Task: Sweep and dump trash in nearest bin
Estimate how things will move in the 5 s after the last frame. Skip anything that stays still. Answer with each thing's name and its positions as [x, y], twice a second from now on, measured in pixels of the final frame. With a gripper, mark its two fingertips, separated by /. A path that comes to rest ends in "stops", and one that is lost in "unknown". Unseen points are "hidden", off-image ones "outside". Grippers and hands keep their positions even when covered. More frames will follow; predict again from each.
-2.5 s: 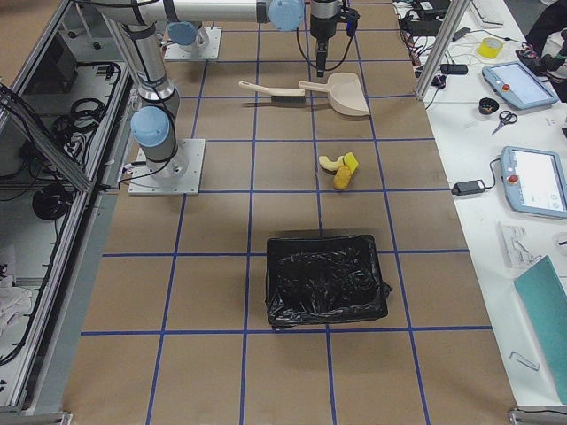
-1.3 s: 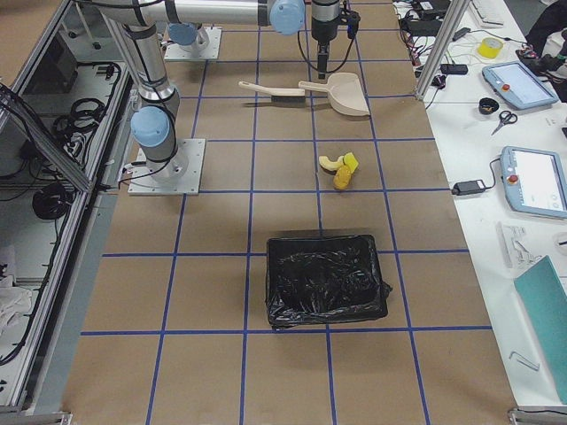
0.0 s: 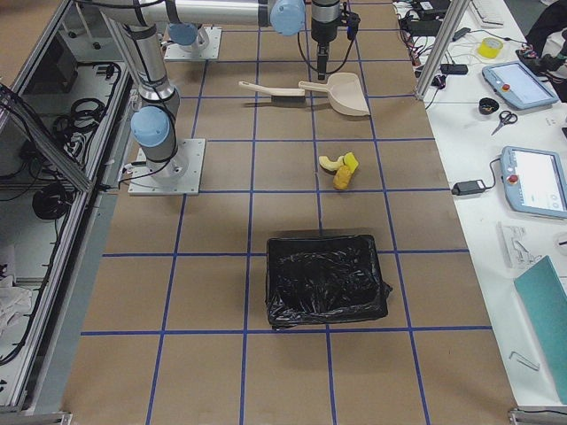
beige dustpan: [342, 93] [342, 93] [342, 93] [342, 93] [342, 93] [342, 93] [342, 93] [342, 92] [342, 91] [344, 89] [354, 87]
robot's left gripper: outside outside outside/[285, 10] [278, 19]/[274, 30] [267, 44]/[262, 56] [260, 61]/[256, 72] [257, 71]/[253, 83] [253, 75]/[249, 87] [252, 78]/[248, 89] [252, 81]/[249, 90] [254, 83]/[251, 91]
robot's right gripper: [323, 62]/[321, 79] [325, 63]/[323, 80] [328, 61]/[327, 78] [332, 66]/[331, 83] [327, 73]/[329, 89] [317, 76]/[321, 91] [311, 83]/[316, 97] [311, 84]/[315, 95] [311, 85]/[314, 95] [312, 87]/[314, 93] [322, 81]/[324, 87]

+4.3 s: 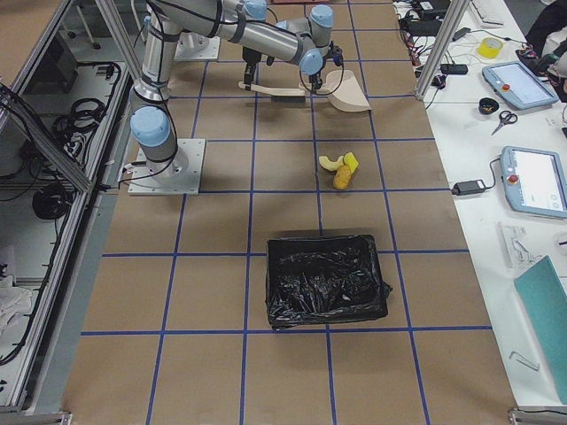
beige dustpan: [342, 90] [349, 86] [365, 94] [378, 108] [378, 136] [369, 159] [352, 180] [348, 199] [346, 204] [342, 203] [338, 203]
beige hand brush with black bristles: [276, 92] [276, 92] [277, 91] [278, 89] hidden hidden [349, 94] hidden hidden hidden hidden
robot's left gripper: [252, 80]/[249, 89] [253, 82]/[250, 91] [253, 84]/[251, 90] [257, 83]/[257, 87] [279, 69]/[279, 73] [304, 71]/[305, 75] [320, 91]/[321, 94] [318, 115]/[320, 119] [311, 128]/[314, 132] [307, 132]/[310, 135] [300, 136]/[303, 140]
robot's right gripper: [312, 88]/[313, 93] [317, 83]/[319, 89] [333, 88]/[335, 94] [346, 112]/[351, 118] [349, 149]/[357, 154] [345, 176]/[355, 180] [338, 202]/[349, 204] [340, 224]/[351, 225] [333, 228]/[344, 231] [329, 226]/[339, 230] [326, 225]/[336, 228]

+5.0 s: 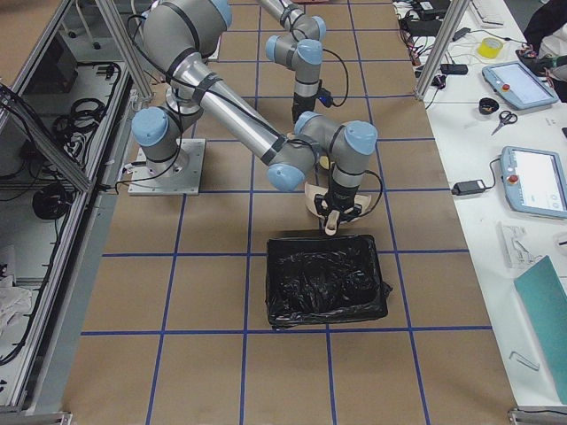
beige dustpan: [338, 203] [336, 201] [335, 199] [334, 197] [333, 196] [333, 195] [333, 194] [335, 191] [336, 188] [338, 182] [344, 173]
beige hand brush with black bristles: hidden hidden hidden hidden hidden hidden [311, 168] [314, 149] [318, 131] [324, 107] [330, 79]
curved croissant piece: [330, 163] [330, 164] [330, 164] [330, 170] [329, 178] [327, 183] [326, 188] hidden hidden hidden hidden
orange oval bread roll: hidden hidden hidden hidden [353, 187] [352, 190] [352, 192] [354, 189] [355, 186] [357, 181] [360, 171]
robot's left gripper: [300, 136]/[302, 140] [299, 142]/[302, 145] [300, 150]/[302, 154] [301, 162]/[304, 165] [295, 173]/[298, 176] [287, 177]/[289, 180] [279, 178]/[281, 180] [274, 168]/[277, 170] [275, 150]/[278, 153] [298, 112]/[301, 115] [305, 72]/[307, 76]
robot's right gripper: [326, 225]/[336, 227] [326, 222]/[336, 224] [326, 222]/[335, 224] [324, 222]/[334, 224] [323, 221]/[332, 224] [321, 221]/[331, 224] [318, 221]/[327, 223] [318, 219]/[328, 221] [319, 217]/[328, 220] [323, 206]/[332, 209] [323, 199]/[333, 202]

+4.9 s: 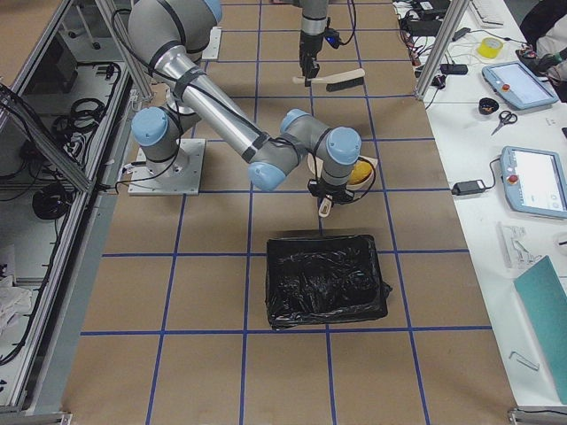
beige dustpan: [342, 174] [350, 166] [357, 159] [362, 156] [357, 175] [349, 196] [334, 220] [325, 242] [321, 263] [319, 281] [313, 294]
beige hand brush with black bristles: [334, 80] [318, 79] [301, 78] [287, 78] [282, 83] [278, 87] stops
orange oval bread roll: [359, 173] [363, 166] [367, 159] [370, 158] [366, 177] [361, 196] [350, 216] [346, 239] [344, 257] [340, 268] [333, 273]
robot's left gripper: [306, 80]/[308, 84] [293, 59]/[294, 63] [272, 63]/[273, 67] [261, 71]/[261, 75] [254, 76]/[253, 80] [253, 78]/[253, 82] [252, 78]/[252, 82] [252, 79]/[251, 83] [255, 75]/[254, 82] [269, 56]/[268, 69] [291, 33]/[294, 45]
robot's right gripper: [323, 201]/[332, 204] [328, 185]/[338, 189] [332, 174]/[342, 178] [329, 184]/[339, 188] [330, 200]/[341, 203] [323, 226]/[334, 230] [310, 251]/[322, 254] [304, 279]/[317, 282] [307, 305]/[321, 307] [306, 322]/[320, 324] [298, 335]/[313, 338]

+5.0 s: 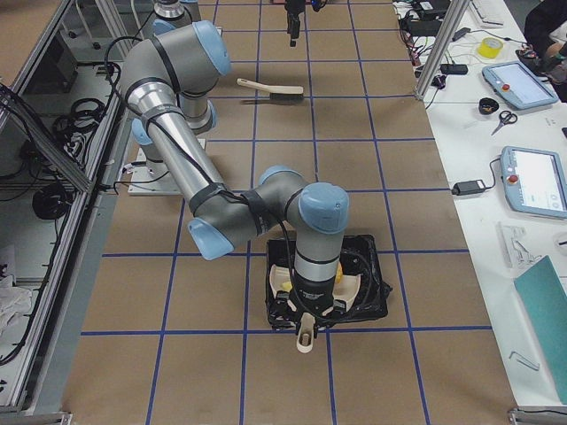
beige dustpan: [313, 295] [308, 296] [312, 293] [329, 264] [352, 209] [375, 155] [384, 117] [371, 101] [358, 86] [350, 86] [342, 88]
curved croissant piece: [299, 286] hidden hidden hidden hidden hidden [300, 271] stops
orange oval bread roll: [333, 274] [331, 262] [330, 258] stops
robot's left gripper: [292, 32]/[294, 44] [300, 19]/[301, 32] [303, 7]/[302, 20] outside outside outside stops
robot's right gripper: [298, 336]/[312, 338] [286, 333]/[300, 337] [285, 320]/[300, 324] [292, 286]/[306, 291] [333, 222]/[346, 227] [350, 163]/[359, 168] [349, 116]/[355, 122] [343, 93]/[346, 99] [327, 77]/[328, 83] [318, 78]/[319, 83] [312, 78]/[312, 84]

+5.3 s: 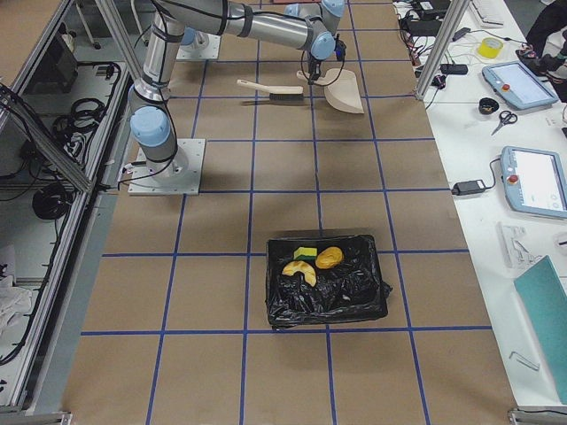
robot's right gripper: [309, 79]/[310, 84] [310, 79]/[311, 85] [311, 80]/[312, 85] [311, 80]/[312, 85] [311, 80]/[312, 85] [311, 80]/[312, 85] [311, 78]/[312, 86] [313, 70]/[313, 85] [329, 68]/[331, 84] [328, 65]/[331, 81] [321, 60]/[324, 76]

